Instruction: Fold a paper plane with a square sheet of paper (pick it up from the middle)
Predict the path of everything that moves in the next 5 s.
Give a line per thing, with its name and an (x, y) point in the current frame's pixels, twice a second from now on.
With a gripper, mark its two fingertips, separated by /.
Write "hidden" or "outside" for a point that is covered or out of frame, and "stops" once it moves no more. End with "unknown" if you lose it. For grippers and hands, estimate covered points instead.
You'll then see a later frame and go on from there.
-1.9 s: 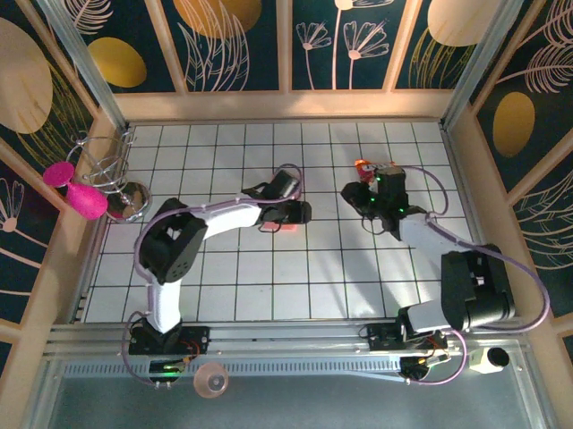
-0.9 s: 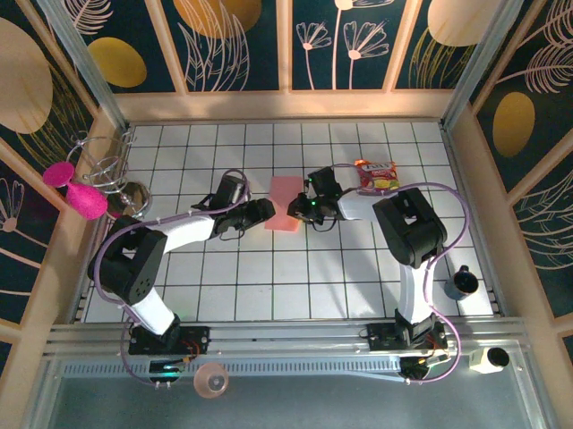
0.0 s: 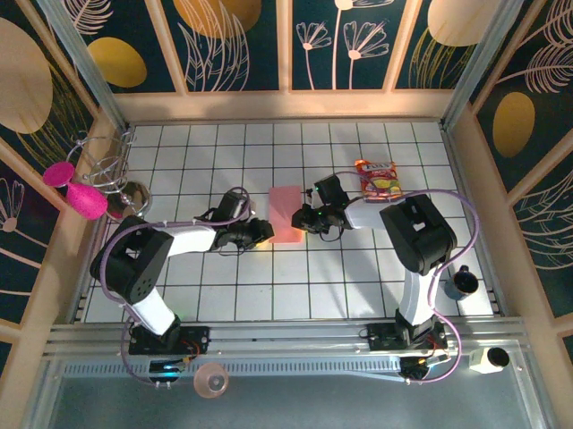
robot's left gripper: (266, 238)/(272, 235) (273, 232)/(278, 230) (274, 220)/(277, 218) (275, 221)/(275, 221) (275, 215)/(275, 215) (275, 215)/(275, 215) (275, 215)/(275, 215) (275, 215)/(275, 215) (274, 215)/(275, 214) (257, 202)/(264, 196) (272, 204)/(277, 201)
robot's right gripper: (292, 225)/(295, 226) (292, 225)/(295, 227) (292, 225)/(296, 227) (293, 220)/(300, 222) (277, 224)/(288, 219) (272, 235)/(287, 224) (278, 235)/(288, 226) (281, 231)/(287, 225) (281, 229)/(281, 229) (277, 237)/(277, 237) (273, 247)/(273, 246)

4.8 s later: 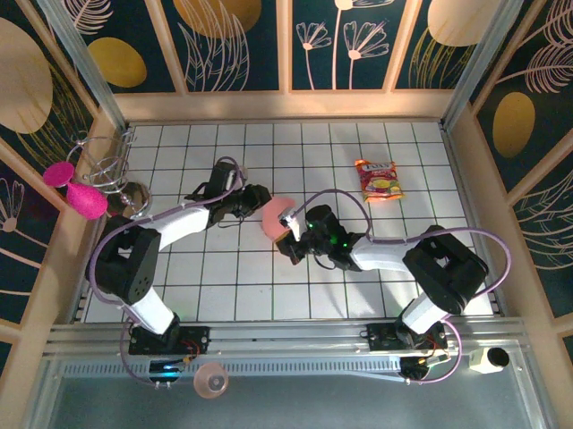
robot's left gripper: (264, 202)/(270, 198) (273, 209)/(277, 208) (272, 214)/(274, 213) (272, 214)/(274, 213) (272, 214)/(274, 213) (272, 214)/(274, 214) (272, 214)/(274, 213) (263, 205)/(269, 203) (264, 233)/(273, 228) (266, 238)/(273, 233) (265, 239)/(271, 235)
robot's right gripper: (275, 242)/(275, 242) (275, 249)/(275, 249) (281, 242)/(281, 242) (289, 238)/(289, 238) (293, 240)/(293, 240) (291, 238)/(291, 238) (290, 238)/(290, 238) (290, 238)/(290, 238) (289, 236)/(290, 236) (289, 237)/(289, 237) (289, 234)/(293, 234)

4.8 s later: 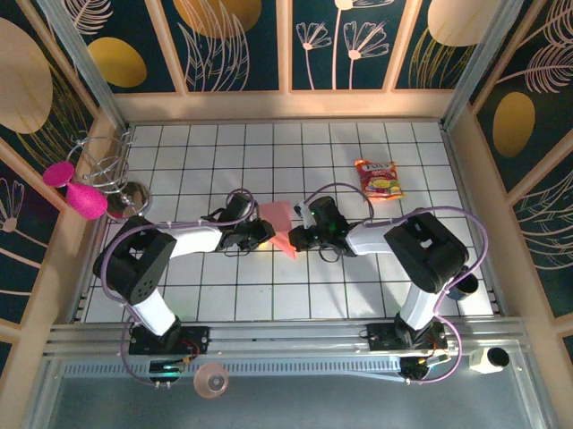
robot's left gripper: (265, 239)/(272, 234) (265, 239)/(272, 234) (265, 239)/(272, 234) (265, 239)/(273, 233) (265, 239)/(273, 233) (265, 239)/(272, 233) (263, 208)/(272, 204) (274, 212)/(277, 211) stops

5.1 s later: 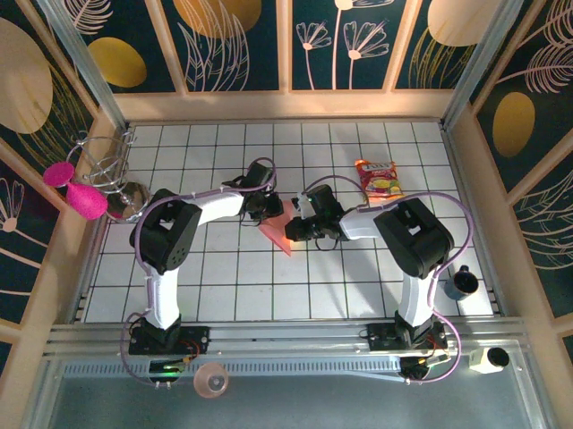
robot's left gripper: (275, 212)/(279, 211) (267, 207)/(271, 205) (274, 230)/(277, 229) (274, 232)/(276, 231) (271, 237)/(273, 236) (270, 239)/(272, 238) (270, 240)/(272, 239) (274, 232)/(276, 231) (273, 234)/(274, 233) (275, 232)/(276, 231) (277, 230)/(278, 229)

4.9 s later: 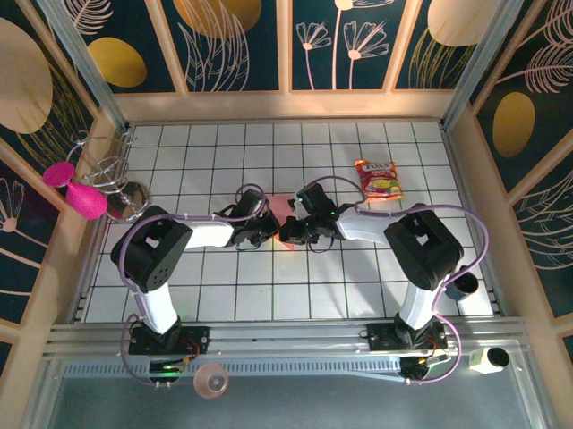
robot's left gripper: (277, 230)/(278, 229) (277, 230)/(278, 229) (277, 230)/(278, 229) (277, 230)/(278, 229) (277, 230)/(278, 229) (277, 230)/(278, 229) (281, 224)/(282, 224) (279, 238)/(280, 238) (275, 235)/(276, 235) (259, 221)/(261, 221) (261, 207)/(262, 207)
robot's right gripper: (280, 239)/(280, 239) (281, 242)/(282, 242) (282, 243)/(282, 243) (286, 249)/(286, 249) (288, 241)/(288, 241) stops

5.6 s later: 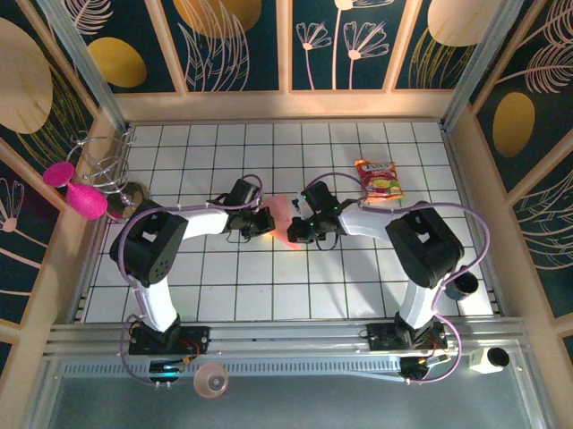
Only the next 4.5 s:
robot's left gripper: (272, 228)/(272, 228) (272, 227)/(273, 227) (272, 227)/(272, 227) (272, 225)/(275, 224) (255, 220)/(262, 215) (261, 229)/(268, 224) (266, 225)/(271, 221) (269, 218)/(273, 214) (267, 222)/(270, 220) (270, 215)/(270, 215)
robot's right gripper: (289, 238)/(289, 238) (283, 237)/(283, 237) (289, 244)/(289, 244) (295, 241)/(295, 241) (287, 229)/(288, 229) (289, 229)/(291, 230) (289, 229)/(291, 230) (290, 229)/(291, 230) (289, 229)/(292, 229) (287, 217)/(293, 216)

